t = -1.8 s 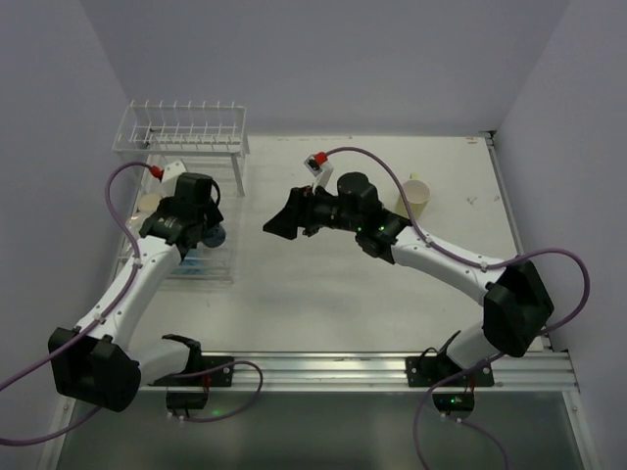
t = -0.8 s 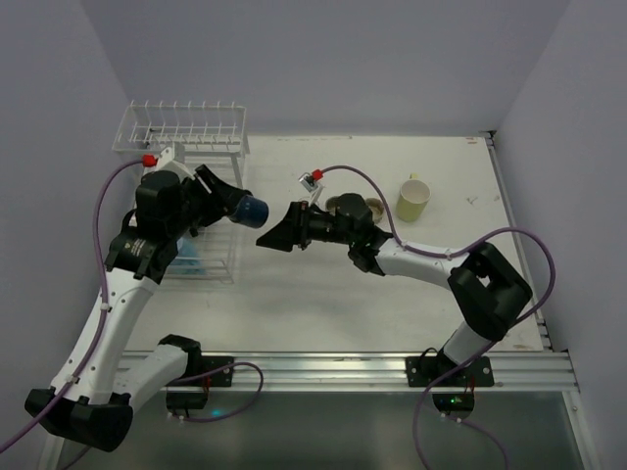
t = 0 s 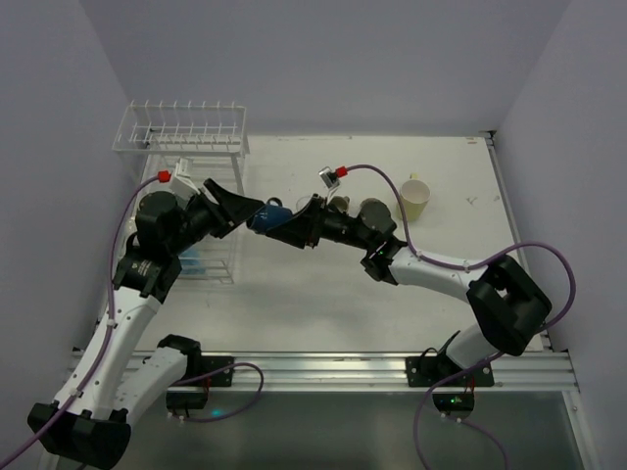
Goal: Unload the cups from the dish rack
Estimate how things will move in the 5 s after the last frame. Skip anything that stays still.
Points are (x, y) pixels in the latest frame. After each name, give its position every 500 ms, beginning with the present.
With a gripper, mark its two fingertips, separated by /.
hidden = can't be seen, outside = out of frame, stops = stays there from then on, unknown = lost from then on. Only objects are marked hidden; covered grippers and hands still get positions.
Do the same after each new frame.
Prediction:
small dark blue mug: (270, 218) (283, 240) (359, 242) (395, 247) (406, 242) stops
robot's left gripper: (254, 211)/(263, 203) (254, 226)/(271, 217) (211, 215)/(243, 217) (180, 235)/(216, 228) (168, 238)/(205, 227) (167, 248)/(201, 231) (167, 249)/(198, 228) (157, 252)/(186, 229) (159, 247)/(186, 226) (162, 248)/(189, 227) (167, 251)/(195, 234)
robot's right gripper: (267, 233)/(269, 229) (279, 243)/(279, 242) (347, 235)/(350, 235) (386, 240)/(389, 240) (395, 237)/(402, 238) (383, 228)/(410, 231) (361, 227)/(391, 225) (355, 234)/(383, 230) stops

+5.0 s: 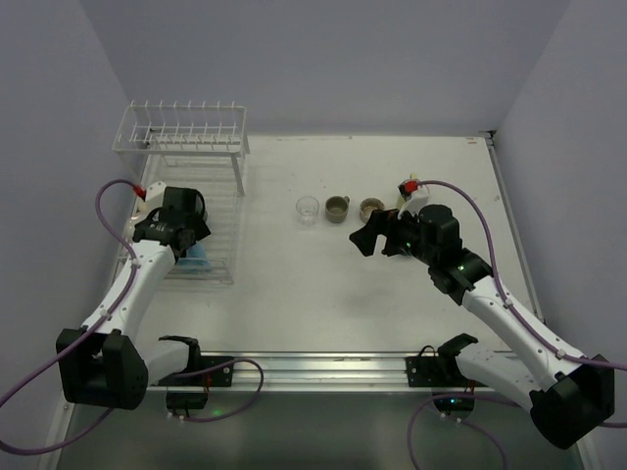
light blue mug: (192, 255) (193, 253) (195, 252) (194, 244) (213, 225) (252, 225) (269, 232) (283, 239) (314, 252) (358, 244) (374, 240)
robot's left gripper: (167, 251)/(195, 234) (168, 253)/(199, 236) (175, 252)/(200, 239) (170, 240)/(196, 226) (184, 221)/(209, 208) (237, 221)/(253, 214) (254, 225)/(262, 224) (268, 229)/(274, 230) (247, 215)/(267, 216) (208, 227)/(240, 227) (194, 231)/(229, 227)
robot's right gripper: (351, 235)/(379, 230) (349, 238)/(376, 232) (349, 238)/(376, 233) (339, 240)/(363, 233) (302, 242)/(318, 236) (280, 240)/(293, 241) (282, 233)/(289, 232) (279, 235)/(279, 235) (309, 247)/(311, 246) (352, 240)/(354, 240) (355, 243)/(367, 240)

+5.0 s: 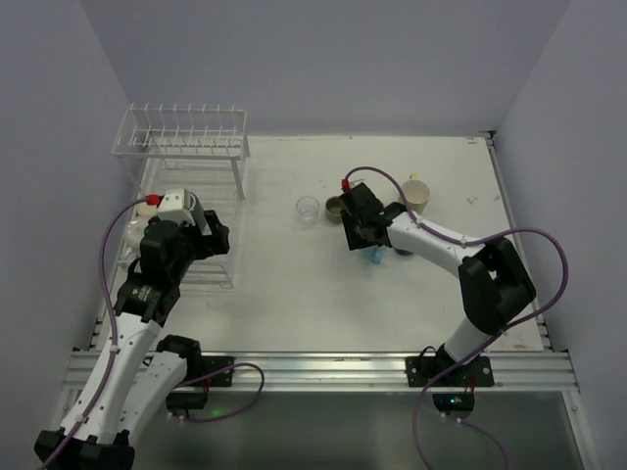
patterned mug with orange interior: (149, 240) (149, 240) hidden (149, 240) (149, 240) (151, 240) (153, 240) (154, 227) (199, 213) (242, 213) (272, 221)
robot's left gripper: (193, 232)/(227, 228) (168, 230)/(203, 216) (135, 244)/(169, 225) (127, 238)/(162, 220) (127, 240)/(161, 222) (131, 239)/(161, 224) (131, 239)/(161, 224) (125, 225)/(156, 208) (163, 211)/(190, 198) (218, 209)/(236, 204) (247, 220)/(259, 220)
robot's right gripper: (355, 243)/(367, 239) (342, 230)/(375, 223) (334, 240)/(364, 232) (325, 246)/(352, 236) (319, 252)/(345, 239) (318, 252)/(345, 240) (317, 254)/(343, 241) (314, 251)/(337, 237) (302, 251)/(316, 238) (281, 246)/(294, 236) (273, 231)/(281, 223)

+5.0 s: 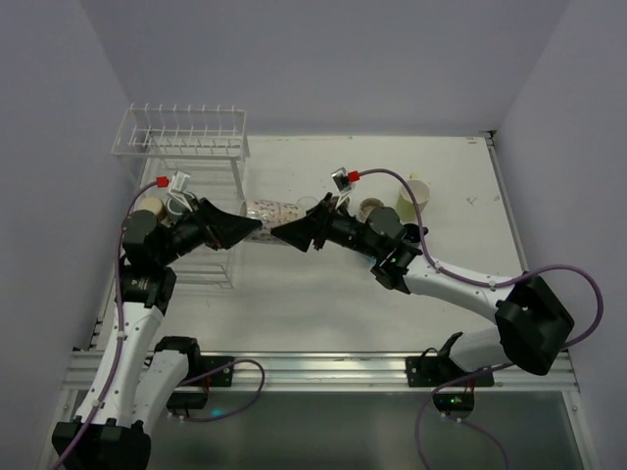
patterned mug with orange interior: (273, 222) (284, 236) (305, 254) (315, 242) (322, 243) stops
dark grey mug: (187, 212) (187, 212) (187, 212) (187, 212) (187, 212) (187, 212) (187, 212) (187, 212) (188, 213) (193, 222) (216, 209)
robot's left gripper: (248, 221)/(259, 221) (260, 233)/(267, 237) (246, 225)/(265, 233) (203, 219)/(236, 220) (185, 224)/(220, 218) (173, 222)/(207, 210) (170, 220)/(201, 203) (168, 215)/(198, 200) (170, 211)/(198, 199) (172, 222)/(201, 209) (191, 208)/(218, 197)
robot's right gripper: (273, 230)/(280, 223) (284, 244)/(284, 242) (298, 256)/(300, 255) (301, 248)/(304, 246) (307, 253)/(310, 250) (296, 248)/(322, 226) (297, 256)/(322, 232) (295, 260)/(319, 236) (291, 265)/(314, 240) (288, 264)/(312, 240) (268, 252)/(289, 236)

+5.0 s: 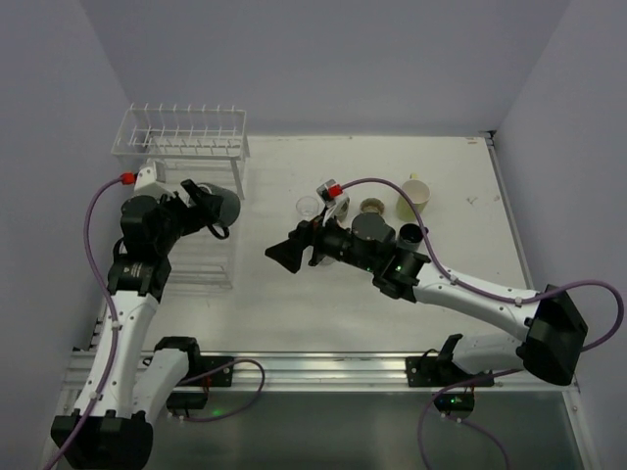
dark grey mug: (218, 208) (252, 225) (260, 230) (262, 236) (269, 251) (280, 250) stops
robot's left gripper: (194, 207)/(221, 197) (232, 223)/(245, 219) (243, 229)/(249, 228) (245, 230)/(249, 227) (173, 208)/(205, 202) (149, 231)/(185, 218) (151, 237)/(186, 223) (158, 234)/(193, 219) (142, 230)/(172, 209) (136, 221)/(166, 203) (142, 215)/(163, 204)
robot's right gripper: (267, 251)/(288, 235) (267, 250)/(284, 236) (261, 246)/(269, 234) (254, 246)/(254, 244) (253, 252)/(255, 251) (267, 258)/(269, 256) (260, 265)/(274, 254) (244, 250)/(270, 228) (271, 272)/(292, 248) (274, 276)/(294, 250) (274, 278)/(294, 252)

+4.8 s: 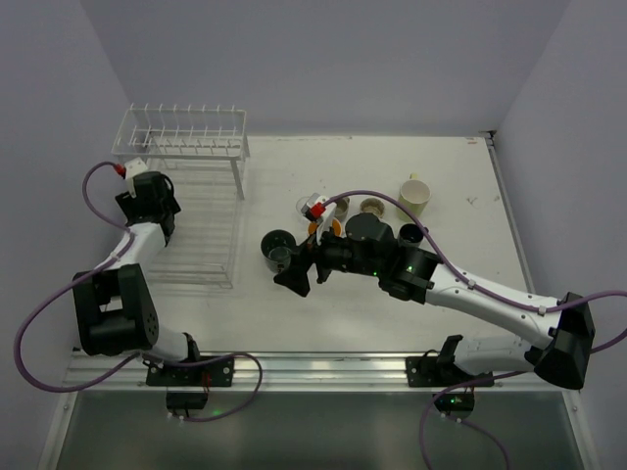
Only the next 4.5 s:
cream cup with brown band: hidden hidden (214, 217) (257, 234) (267, 236) (289, 243) (334, 267) (360, 283) (353, 284) (352, 284)
robot's left gripper: (140, 217)/(163, 204) (144, 209)/(166, 195) (197, 215)/(212, 209) (247, 233)/(252, 234) (256, 235)/(260, 236) (251, 225)/(263, 230) (208, 223)/(239, 226) (201, 231)/(234, 232) (199, 231)/(232, 232) (185, 204)/(221, 209)
robot's right gripper: (275, 277)/(294, 251) (270, 275)/(289, 251) (278, 264)/(296, 248) (278, 250)/(297, 240) (270, 245)/(274, 242) (291, 251)/(291, 250) (355, 291)/(356, 291) (347, 291)/(347, 290) (326, 289)/(354, 275) (413, 244)/(439, 227)

